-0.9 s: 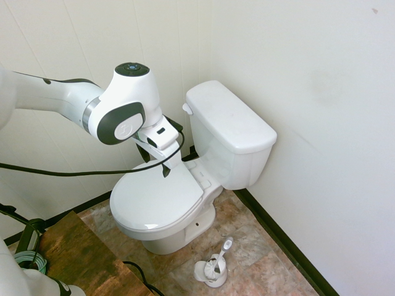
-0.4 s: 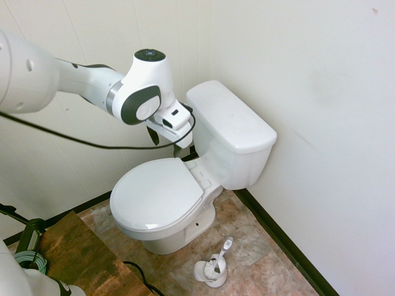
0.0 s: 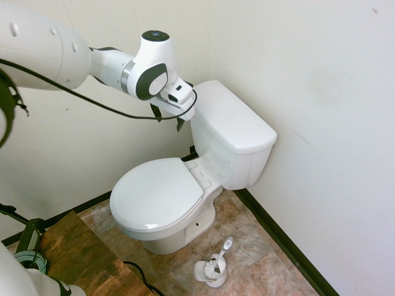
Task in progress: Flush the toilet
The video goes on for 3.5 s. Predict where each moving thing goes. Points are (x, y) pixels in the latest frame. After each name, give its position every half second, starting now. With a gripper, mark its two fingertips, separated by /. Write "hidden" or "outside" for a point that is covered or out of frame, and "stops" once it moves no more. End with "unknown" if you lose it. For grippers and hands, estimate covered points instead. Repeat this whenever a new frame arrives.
robot gripper: (159, 121)/(178, 131) (171, 110)/(188, 118) (173, 103)/(186, 109) (182, 105)/(187, 107) (183, 106)/(185, 106) (184, 110)/(185, 111) (182, 111)/(183, 111) (177, 105)/(178, 106)

